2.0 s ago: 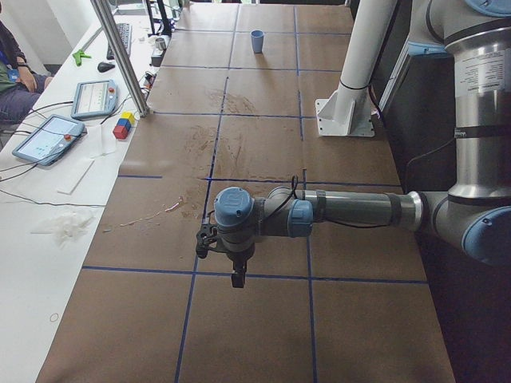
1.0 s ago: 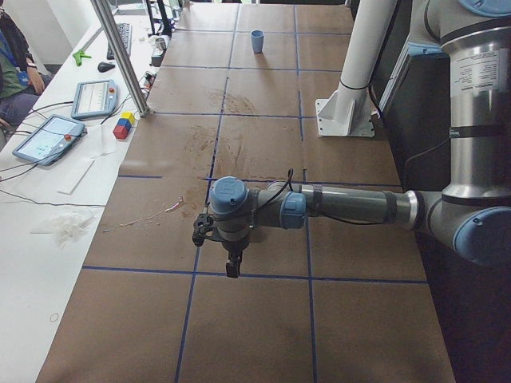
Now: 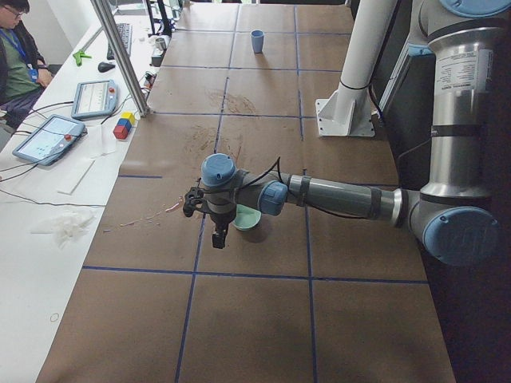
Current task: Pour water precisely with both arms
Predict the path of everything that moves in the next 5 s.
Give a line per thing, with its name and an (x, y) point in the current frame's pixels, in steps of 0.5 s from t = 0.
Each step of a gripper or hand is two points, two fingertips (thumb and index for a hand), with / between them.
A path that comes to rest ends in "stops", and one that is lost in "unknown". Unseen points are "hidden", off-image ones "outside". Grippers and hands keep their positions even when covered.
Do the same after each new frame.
light green bowl: (246, 218) (246, 218) (246, 218) (246, 218) (240, 194) (230, 155) (229, 134) (234, 125) (239, 116) (242, 111) (242, 111)
person's hand: (48, 80)/(46, 86) (51, 74)/(52, 81) (56, 67)/(58, 71) (60, 59)/(65, 59) (63, 56)/(68, 54) (64, 55)/(69, 54) (61, 59)/(67, 58) (57, 65)/(62, 66) (52, 72)/(57, 74) (50, 75)/(54, 78) (50, 75)/(54, 78)
robot's left gripper: (222, 246)/(229, 222) (233, 240)/(235, 217) (242, 241)/(243, 219) (244, 233)/(245, 225) (242, 211)/(242, 210) (231, 167)/(231, 167) (240, 128)/(240, 128) (246, 116)/(246, 116) (246, 119)/(246, 118) (245, 122)/(244, 114) (247, 123)/(248, 109)

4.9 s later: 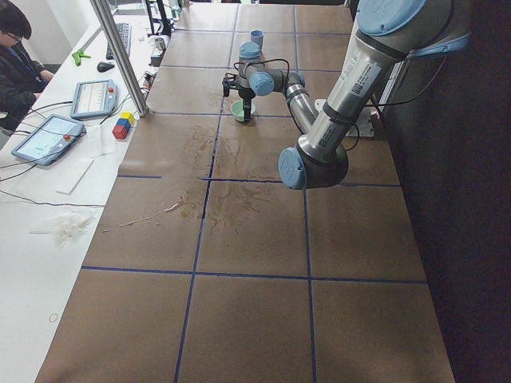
robot's right gripper: (257, 0)/outside (255, 4)/outside (257, 14)/(256, 8) (264, 25)/(263, 18) (266, 32)/(266, 25) (267, 34)/(267, 27) (269, 40)/(268, 32) (269, 40)/(268, 32) (265, 39)/(265, 31) (263, 41)/(263, 33) (262, 44)/(262, 35)

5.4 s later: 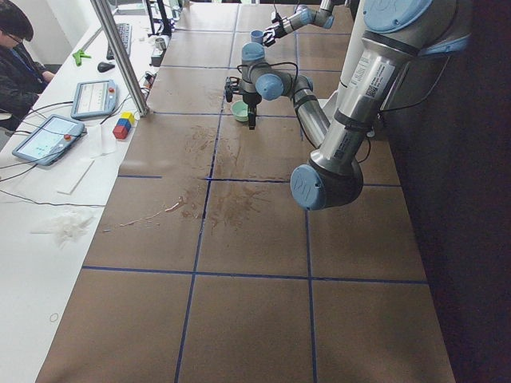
blue cup: (257, 41) (257, 41) (257, 41) (257, 41) (257, 41) (257, 41) (256, 41) (255, 40) (254, 40) (250, 42) (245, 49)
robot's right gripper: (260, 46)/(261, 37) (259, 47)/(260, 38) (258, 48)/(259, 39) (258, 49)/(258, 40) (257, 48)/(258, 39) (256, 47)/(257, 38) (254, 48)/(255, 39) (253, 47)/(254, 39) (252, 45)/(252, 38) (246, 49)/(246, 41) (242, 55)/(241, 46)

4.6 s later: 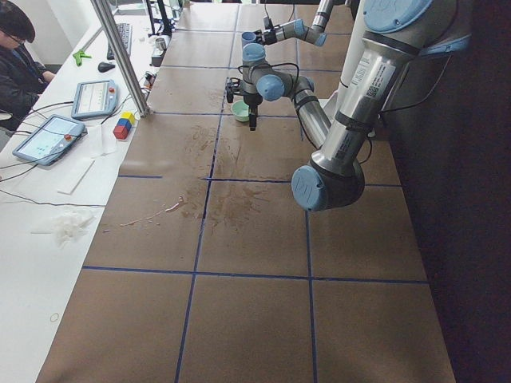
blue cup: (249, 42) (245, 50) (242, 58) (242, 68) (242, 74) (242, 76) stops
robot's right gripper: (246, 50)/(245, 41) (242, 56)/(240, 47) (239, 69)/(238, 58) (239, 80)/(237, 68) (240, 86)/(238, 71) stops

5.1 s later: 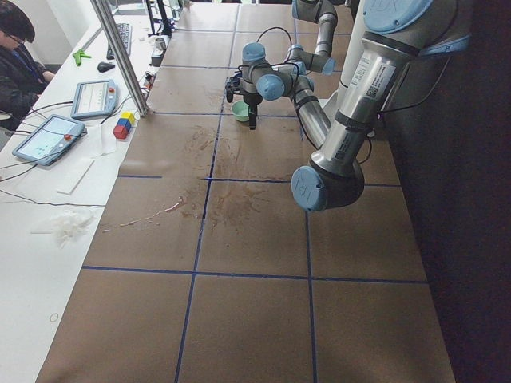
blue cup: (242, 78) (241, 77) (238, 73) (235, 66) (237, 55) (239, 44) (241, 36) stops
robot's right gripper: (239, 88)/(236, 73) (238, 87)/(235, 72) (235, 86)/(233, 71) (232, 78)/(231, 66) (233, 57)/(232, 48) (237, 41)/(237, 34) (239, 44)/(239, 37) stops

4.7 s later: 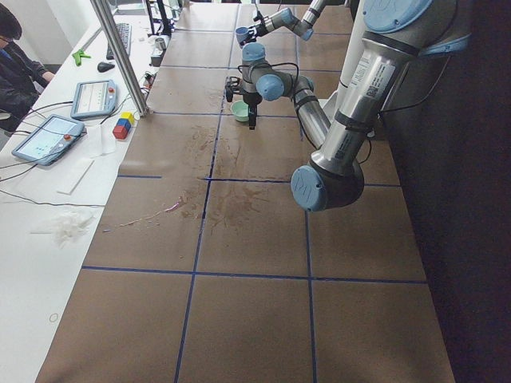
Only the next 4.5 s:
robot's right gripper: (241, 44)/(241, 37) (242, 44)/(242, 37) (242, 44)/(242, 37) (242, 44)/(242, 36) (242, 43)/(242, 35) (241, 42)/(242, 34) (241, 39)/(242, 31) (242, 37)/(242, 29) (243, 34)/(242, 26) (241, 28)/(240, 20)

